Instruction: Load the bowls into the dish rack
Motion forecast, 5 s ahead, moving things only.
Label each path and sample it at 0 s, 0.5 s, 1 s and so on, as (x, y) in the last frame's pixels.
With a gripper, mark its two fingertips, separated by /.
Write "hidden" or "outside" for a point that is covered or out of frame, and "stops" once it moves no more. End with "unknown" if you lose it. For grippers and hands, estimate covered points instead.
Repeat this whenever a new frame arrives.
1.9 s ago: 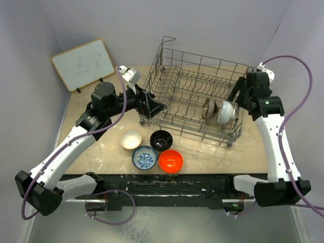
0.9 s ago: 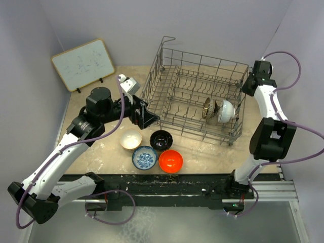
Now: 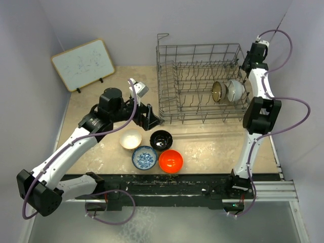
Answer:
black bowl with tan outside: (161, 140) (161, 140) (161, 140) (161, 140) (161, 140) (161, 140) (161, 140) (161, 139) (164, 127) (182, 100) (203, 75)
robot's left gripper: (151, 110)/(162, 121) (151, 110)/(162, 120) (149, 110)/(161, 120) (141, 109)/(154, 119) (127, 110)/(143, 119) (123, 111)/(140, 119) stops
robot's right gripper: (248, 67)/(249, 67) (245, 59)/(255, 63) (249, 55)/(264, 62) (212, 90)/(228, 93) (184, 132)/(198, 131) (164, 141)/(179, 139) (165, 141)/(175, 141) (170, 141)/(171, 141) (177, 133)/(178, 133) (189, 90)/(189, 90) (221, 63)/(221, 63)

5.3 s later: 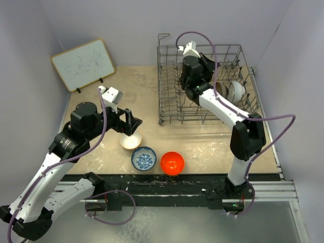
black bowl with tan outside: (209, 68) (207, 81) (208, 86) (208, 86) (208, 87) (209, 87) (207, 85) stops
robot's right gripper: (218, 63)/(218, 63) (213, 75)/(214, 75) (216, 78)/(216, 78) (215, 77)/(216, 77) (215, 79)/(218, 75) (213, 83)/(216, 77) (210, 81)/(214, 76) (203, 75)/(211, 74) (205, 90)/(213, 92) (209, 90)/(215, 94) (211, 91)/(216, 94)

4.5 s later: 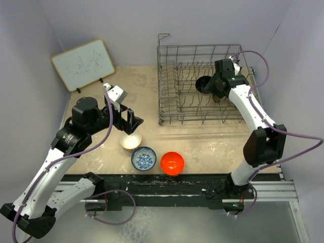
black bowl with tan outside: (205, 85) (205, 85) (207, 85) (210, 85) (209, 89) (212, 89) (208, 90) (205, 92) (202, 95) (201, 96) (200, 97)
robot's right gripper: (209, 90)/(215, 94) (211, 91)/(216, 94) (216, 91)/(216, 91) (222, 84)/(222, 84) (221, 85)/(221, 85) (219, 84)/(219, 84) (213, 81)/(213, 81) (207, 85)/(208, 85) (206, 90)/(207, 88) (206, 88)/(206, 88) (193, 83)/(206, 76)

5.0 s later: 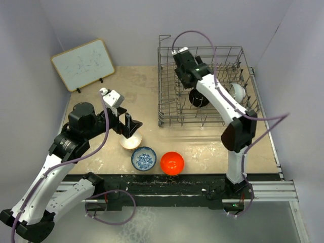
black bowl with tan outside: (199, 97) (199, 97) (199, 97) (199, 97) (199, 96) (200, 87) (201, 79) (207, 91) (213, 90) (213, 90) (209, 89)
robot's left gripper: (127, 110)/(141, 122) (128, 108)/(142, 120) (130, 107)/(144, 118) (131, 106)/(145, 116) (131, 105)/(146, 116) (129, 105)/(144, 116) (128, 107)/(142, 119) (131, 111)/(143, 126) (135, 114)/(146, 129) (139, 118)/(149, 132) (140, 119)/(150, 132)
robot's right gripper: (193, 82)/(206, 75) (191, 83)/(206, 78) (197, 91)/(213, 87) (203, 92)/(212, 90) (209, 96)/(210, 96) (211, 87)/(212, 87) (210, 77)/(212, 76) (216, 88)/(217, 87) (223, 84)/(224, 83) (221, 83)/(222, 82) (217, 88)/(217, 87)

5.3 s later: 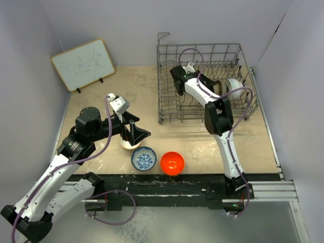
black bowl with tan outside: (209, 88) (217, 73) (211, 79) (207, 84) (205, 90) (203, 90) hidden hidden hidden hidden (205, 88)
robot's left gripper: (140, 119)/(150, 132) (140, 119)/(150, 132) (140, 119)/(150, 132) (140, 119)/(151, 132) (140, 120)/(151, 133) (140, 119)/(150, 132) (138, 118)/(149, 129) (135, 115)/(146, 124) (136, 115)/(147, 124) (137, 116)/(148, 124) (139, 114)/(150, 122)
robot's right gripper: (216, 83)/(217, 82) (220, 66)/(220, 66) (211, 75)/(211, 74) (210, 79)/(210, 79) (208, 81)/(208, 81) (205, 85)/(207, 82) (205, 83)/(211, 74) (220, 71)/(230, 64) (229, 62)/(247, 59) (209, 58)/(235, 58) (225, 35)/(265, 38)

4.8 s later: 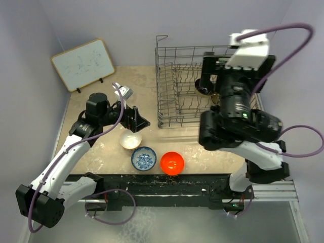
robot's left gripper: (139, 114)/(150, 123) (139, 112)/(150, 120) (137, 114)/(149, 122) (134, 115)/(147, 123) (131, 105)/(145, 114) (156, 77)/(169, 88) (198, 83)/(206, 98) (205, 81)/(211, 95) (207, 88)/(210, 99) (206, 94)/(207, 99) (208, 96)/(208, 97)
robot's right gripper: (215, 59)/(250, 61) (219, 59)/(249, 33) (149, 83)/(163, 67) (189, 67)/(206, 65) (201, 76)/(216, 78) (215, 74)/(228, 78) (233, 63)/(247, 70) (229, 70)/(242, 77) (228, 70)/(241, 77) stops

